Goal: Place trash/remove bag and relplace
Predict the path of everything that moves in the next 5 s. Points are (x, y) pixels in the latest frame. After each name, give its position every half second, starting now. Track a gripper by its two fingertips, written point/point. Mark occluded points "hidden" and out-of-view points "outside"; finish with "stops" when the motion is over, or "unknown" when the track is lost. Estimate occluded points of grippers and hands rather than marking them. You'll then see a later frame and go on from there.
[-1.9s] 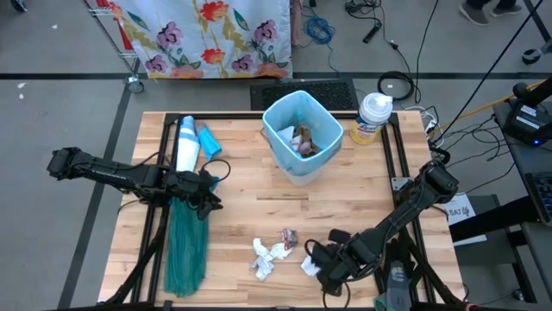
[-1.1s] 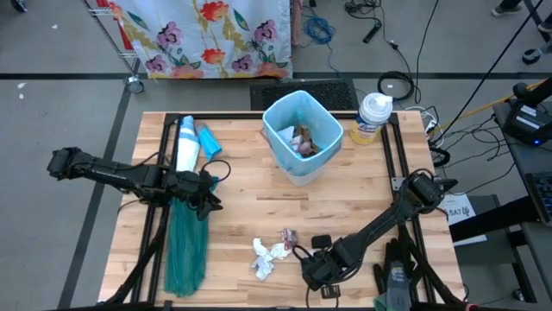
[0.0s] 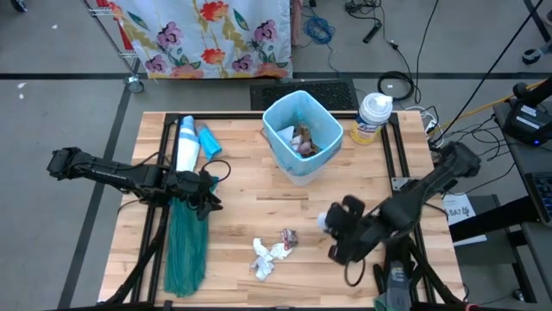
white paper scrap: (325, 222) (318, 175) (314, 143) (309, 110) (305, 128) (303, 139) stops
robot's left gripper: (220, 203)/(222, 209) (223, 203)/(224, 208) (229, 196)/(231, 201) (229, 195)/(231, 200) (229, 195)/(231, 200) (229, 196)/(231, 200) (229, 202)/(230, 208) (228, 219)/(227, 226) (244, 231)/(238, 238) (260, 236)/(255, 243) (262, 244)/(259, 249)
robot's right gripper: (325, 230)/(325, 230) (317, 184)/(317, 184) (306, 138)/(306, 138) (305, 117)/(305, 116) (308, 119)/(312, 113) (333, 158)/(337, 154) (335, 201)/(340, 198) (322, 233)/(327, 231) (316, 257)/(321, 255) (315, 267)/(320, 265) (321, 272)/(326, 270)

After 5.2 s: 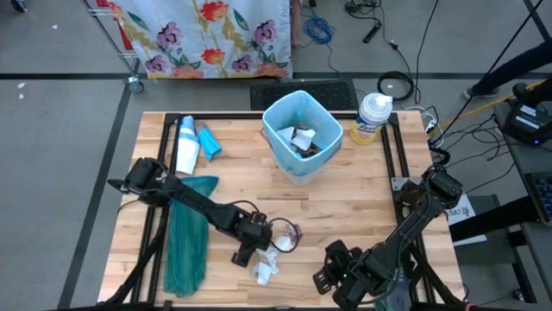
twisted white tissue: (268, 254) (275, 241) (292, 179) (289, 161) (286, 143) (285, 136) stops
robot's left gripper: (258, 246)/(258, 246) (260, 238)/(260, 238) (274, 181)/(274, 181) (279, 124)/(279, 124) (285, 118)/(286, 124) (262, 135)/(263, 143) (247, 187)/(247, 195) (232, 215)/(232, 222) (233, 237)/(234, 244) (245, 262)/(247, 268) (249, 272)/(252, 277)
robot's right gripper: (322, 271)/(326, 268) (322, 267)/(326, 264) (320, 266)/(325, 263) (316, 261)/(321, 259) (311, 252)/(315, 251) (309, 253)/(314, 252) (308, 255)/(312, 252) (290, 256)/(293, 252) (297, 247)/(301, 242) (300, 243)/(303, 238) (308, 255)/(311, 250)

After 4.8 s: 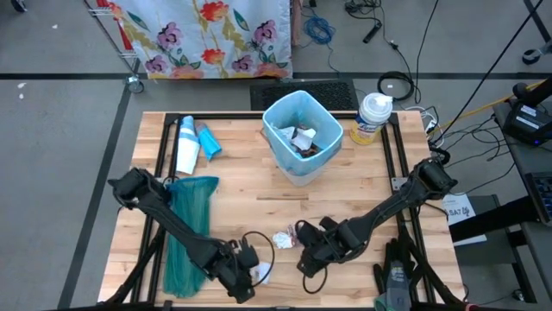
folded white paper: (261, 271) (265, 269) (267, 261) (255, 233) (256, 154) (288, 122) (294, 127) (292, 136) stops
robot's left gripper: (249, 271)/(251, 276) (254, 267)/(256, 272) (256, 259)/(257, 261) (246, 242)/(246, 242) (245, 155)/(245, 155) (283, 111)/(283, 112) (291, 117)/(292, 125) (269, 128)/(270, 137) (253, 184)/(254, 193) (249, 229)/(250, 236) (245, 232)/(247, 239)
robot's right gripper: (304, 251)/(307, 246) (313, 258)/(316, 253) (314, 258)/(317, 253) (314, 257)/(318, 253) (315, 254)/(319, 251) (311, 239)/(316, 237) (307, 236)/(312, 235) (307, 236)/(312, 234) (306, 237)/(311, 234) (300, 247)/(305, 238) (301, 254)/(302, 235)

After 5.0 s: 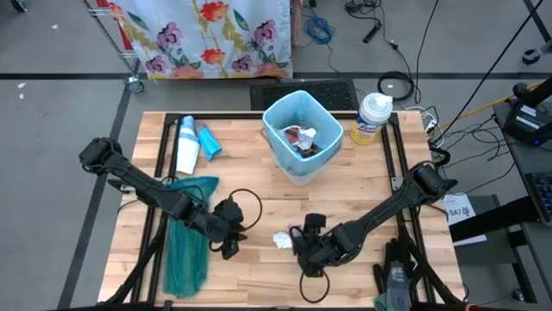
crumpled reddish wrapper: (295, 234) hidden hidden hidden hidden hidden hidden (304, 146) stops
robot's left gripper: (245, 232)/(247, 239) (241, 228)/(243, 235) (231, 221)/(232, 228) (231, 202)/(232, 209) (230, 190)/(230, 197) (230, 192)/(230, 199) (230, 193)/(230, 199) (235, 195)/(235, 202) (244, 216)/(243, 223) (266, 233)/(264, 240) (279, 239)/(278, 246)
robot's right gripper: (301, 254)/(302, 235) (297, 246)/(297, 232) (296, 234)/(296, 233) (294, 207)/(294, 207) (294, 148)/(294, 148) (306, 127)/(310, 124) (304, 141)/(311, 134) (299, 207)/(305, 198) (305, 251)/(311, 243) (309, 272)/(314, 266) (314, 279)/(319, 272)

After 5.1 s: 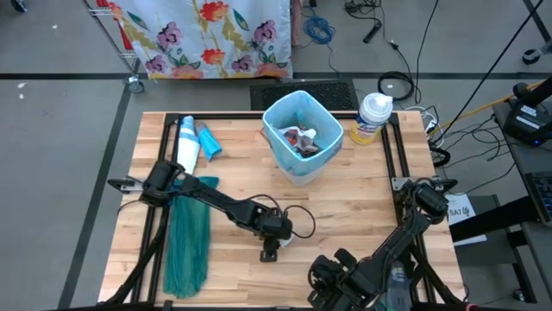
crumpled white paper ball: (283, 238) (286, 230) (293, 162) (292, 117) (291, 129) (291, 137) (291, 137) (291, 137) (291, 137) (293, 135) (295, 132)
robot's left gripper: (278, 238)/(278, 246) (283, 236)/(283, 236) (289, 175)/(289, 175) (286, 126)/(287, 128) (283, 122)/(284, 128) (267, 137)/(268, 139) (271, 174)/(271, 175) (272, 225)/(272, 225) (264, 226)/(264, 226) (263, 192)/(263, 192) (257, 170)/(257, 170)
robot's right gripper: (315, 280)/(319, 273) (317, 282)/(322, 275) (315, 275)/(319, 268) (304, 257)/(310, 252) (298, 244)/(305, 240) (307, 248)/(314, 243) (325, 266)/(325, 266) (335, 258)/(335, 258) (324, 232)/(324, 232) (335, 191)/(335, 191) (341, 165)/(341, 165)

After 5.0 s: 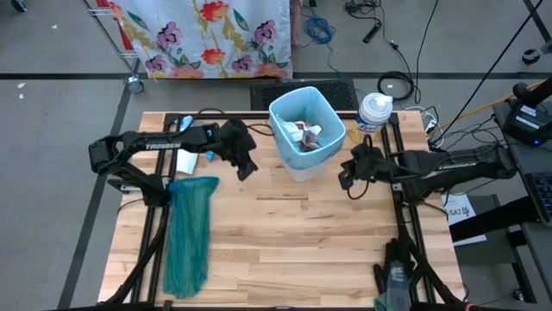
white paper scrap: (311, 134) (311, 134) (311, 134) (311, 134) (311, 134) (304, 136) (298, 136) (298, 136) (298, 136) stops
twisted white tissue: (288, 131) (288, 131) (288, 131) (288, 131) (288, 131) (281, 128) stops
folded white paper: (297, 130) (297, 130) (297, 130) (297, 130) (297, 130) (291, 131) stops
crumpled reddish wrapper: (310, 139) (310, 139) (310, 139) (310, 139) (310, 139) (302, 141) (295, 142) (295, 142) (295, 142) (297, 142) (300, 141)
crumpled white paper ball: (295, 132) (295, 132) (295, 132) (295, 132) (295, 132) (290, 137) stops
bin with light blue liner: (306, 132) (306, 132) (306, 132) (306, 132) (306, 132) (298, 134) stops
robot's left gripper: (257, 170)/(257, 170) (248, 171)/(248, 171) (252, 176)/(252, 176) (259, 180)/(259, 180) (264, 187)/(264, 187) (264, 188)/(264, 188) (264, 188)/(264, 188) (263, 187)/(263, 187) (263, 181)/(263, 181) (264, 183)/(264, 183) (258, 183)/(258, 183)
robot's right gripper: (341, 165)/(341, 165) (344, 161)/(344, 161) (346, 161)/(346, 161) (332, 176)/(332, 176) (335, 154)/(335, 154) (331, 165)/(331, 165) (320, 175)/(320, 175) (335, 186)/(335, 186) (339, 181)/(339, 181) (339, 181)/(339, 181) (334, 165)/(334, 165)

